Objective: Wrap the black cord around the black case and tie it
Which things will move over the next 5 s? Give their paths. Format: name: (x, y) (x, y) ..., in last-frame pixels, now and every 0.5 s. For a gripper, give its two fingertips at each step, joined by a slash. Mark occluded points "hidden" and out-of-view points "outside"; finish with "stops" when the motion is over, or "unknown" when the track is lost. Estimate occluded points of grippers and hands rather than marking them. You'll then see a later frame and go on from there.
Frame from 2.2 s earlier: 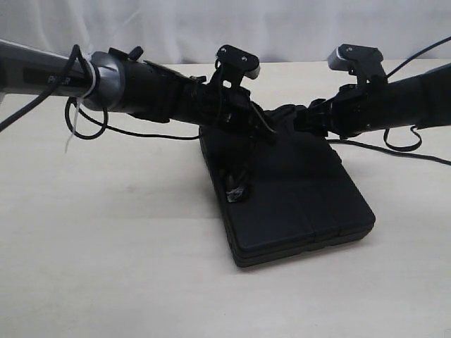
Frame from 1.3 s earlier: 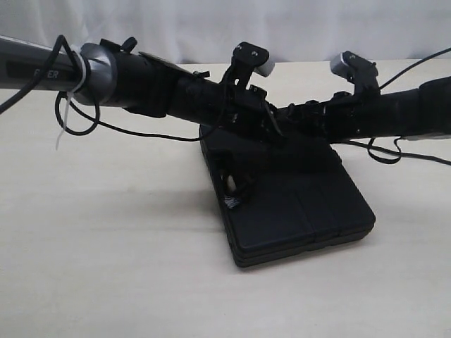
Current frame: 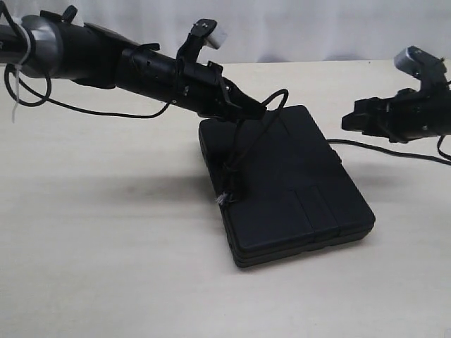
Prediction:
black plastic case: (283, 185) (283, 185) (283, 185) (283, 185) (283, 185) (287, 186) (300, 188) stops
black cord: (304, 144) (306, 144) (306, 144) (306, 144) (306, 145) (308, 152) (310, 159) (311, 159) (311, 162) stops
robot's left gripper: (264, 112)/(265, 113) (272, 114)/(272, 115) (271, 115)/(272, 115) (271, 115)/(272, 116) (271, 115)/(272, 116) (273, 116)/(273, 117) (273, 116)/(273, 117) (274, 117)/(274, 118) (273, 119)/(274, 119) (273, 120)/(273, 121) (272, 123)/(272, 123)
robot's right gripper: (340, 125)/(360, 132) (387, 108)/(412, 117) (399, 145)/(419, 126) (383, 165)/(395, 150) (381, 161)/(387, 153) (424, 209)/(425, 207) (432, 216)/(434, 215) (402, 172)/(404, 171) (370, 157)/(384, 155) (439, 206)/outside (414, 240)/(437, 226)

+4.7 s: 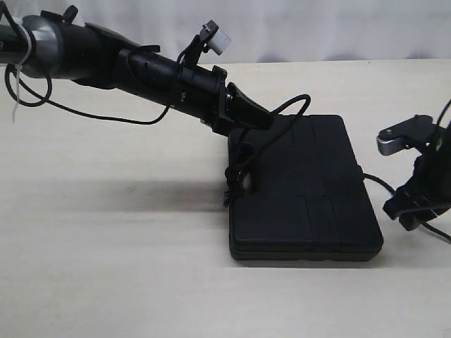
black plastic case: (300, 188) (300, 188) (300, 188) (300, 188) (300, 188) (300, 188) (300, 188) (294, 187) (291, 187) stops
black cord: (311, 164) (311, 165) (311, 166) (311, 166) (312, 167) (312, 169) (306, 173) (298, 164) (298, 167) (301, 173) (302, 175)
robot's left gripper: (272, 122)/(272, 123) (272, 123)/(272, 124) (271, 124)/(272, 124) (271, 124)/(271, 125) (271, 124)/(272, 125) (271, 126)/(271, 126) (269, 128)/(270, 129) (269, 128)/(270, 129) (268, 128)/(269, 128) (252, 117)/(253, 118) (250, 116)/(250, 117)
robot's right gripper: (407, 227)/(438, 214) (424, 243)/(431, 238) (397, 226)/(422, 213) (404, 235)/(427, 221) (413, 234)/(416, 232) (379, 194)/(382, 194) (356, 164)/(358, 164) (333, 133)/(335, 134) (315, 108)/(318, 113) (290, 115)/(301, 129) (363, 169)/(386, 163)

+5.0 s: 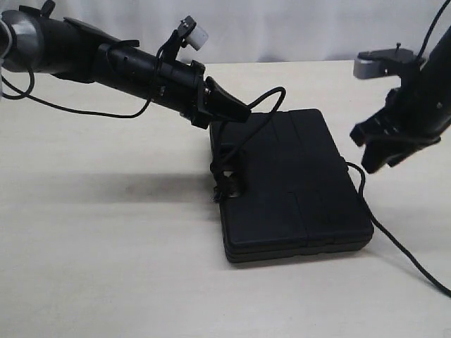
black plastic case: (288, 187) (288, 187) (288, 187) (288, 187) (288, 187) (284, 187) (271, 190) (267, 195) stops
black cord: (302, 175) (302, 175) (302, 175) (299, 165) (295, 154) (283, 139) (274, 135) (275, 134) (275, 142) (278, 150) (280, 143)
robot's left gripper: (250, 116)/(250, 117) (251, 117)/(251, 118) (251, 117)/(252, 118) (251, 118)/(252, 118) (252, 118)/(252, 119) (252, 129)/(252, 130) (257, 112)/(257, 112) (282, 121)/(283, 121) (293, 116)/(293, 116) (282, 156)/(282, 157) (302, 139)/(302, 141)
robot's right gripper: (363, 169)/(386, 163) (402, 267)/(427, 244) (387, 272)/(409, 252) (398, 241)/(400, 239) (356, 160)/(359, 161) (348, 60)/(349, 61) (303, 65)/(305, 64) (306, 58)/(307, 56) (307, 59)/(309, 58) (312, 61)/(314, 60) (308, 72)/(310, 71)

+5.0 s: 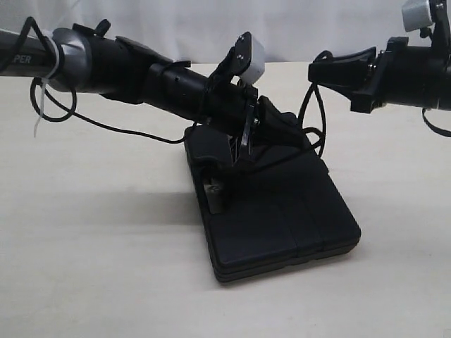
black cord: (280, 143) (284, 144) (278, 151) (277, 158) (254, 168) (262, 184) (264, 184) (264, 184) (264, 184) (267, 163) (271, 146)
robot's left gripper: (302, 139)/(302, 141) (305, 134)/(305, 135) (287, 150)/(287, 152) (269, 139)/(268, 140) (220, 102)/(220, 103) (221, 101)/(222, 102) (222, 100)/(222, 101) (222, 100)/(222, 101) (222, 101)/(222, 102) (222, 100)/(222, 101) (225, 107)/(225, 108)
robot's right gripper: (308, 72)/(310, 71) (312, 91)/(314, 90) (314, 87)/(316, 86) (305, 135)/(324, 136) (237, 193)/(258, 176) (247, 181)/(276, 160) (331, 202)/(318, 165) (309, 195)/(296, 161) (310, 202)/(299, 174) (312, 154)/(314, 152) (340, 139)/(343, 139)

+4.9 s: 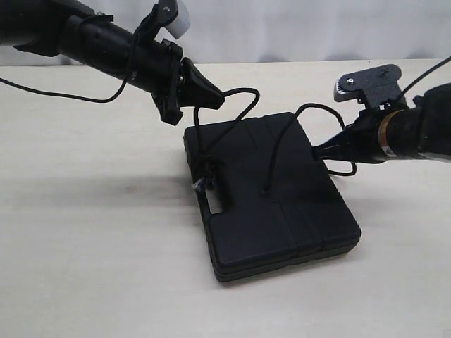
black plastic case: (268, 196) (268, 196) (268, 196) (268, 196) (268, 196) (268, 196) (268, 196) (268, 196) (268, 196) (267, 198) (258, 208)
black cord: (270, 146) (278, 145) (278, 141) (276, 141) (270, 147) (265, 154) (261, 156) (257, 162) (256, 163) (257, 162) (264, 157)
robot's left gripper: (223, 102)/(223, 103) (240, 142)/(240, 143) (257, 132)/(257, 134) (271, 111)/(271, 113) (272, 111)/(272, 112) (267, 112)/(267, 113) (266, 102)/(266, 103) (262, 107)/(262, 109) (262, 110)/(262, 111) (262, 111)/(262, 112) (258, 106)/(258, 107)
robot's right gripper: (340, 143)/(344, 142) (346, 107)/(349, 107) (342, 103)/(345, 103) (322, 113)/(324, 112) (313, 131)/(315, 129) (301, 128)/(302, 125) (292, 132)/(292, 128) (285, 142)/(301, 103) (245, 188)/(269, 165) (237, 218)/(263, 193) (245, 162)/(248, 160)

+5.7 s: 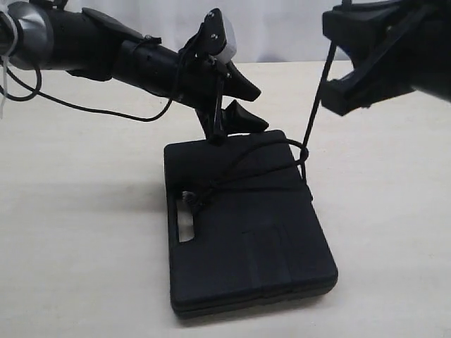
black plastic case: (245, 223) (261, 239) (299, 187) (311, 170) (304, 154) (284, 144) (283, 175) stops
black cord: (273, 151) (300, 153) (316, 119) (324, 100) (310, 90) (301, 93) (298, 115) (312, 129) (321, 137) stops
robot's left gripper: (260, 96)/(266, 127) (282, 114)/(285, 148) (280, 138)/(280, 140) (273, 137)/(273, 137) (272, 97)/(272, 97) (287, 72)/(287, 72) (277, 71)/(277, 71) (274, 74)/(274, 74) (274, 75)/(274, 75) (226, 53)/(226, 53) (140, 35)/(140, 35)
robot's right gripper: (326, 14)/(330, 12) outside outside outside outside outside outside (423, 59)/(431, 57) outside (419, 83)/(422, 83) outside

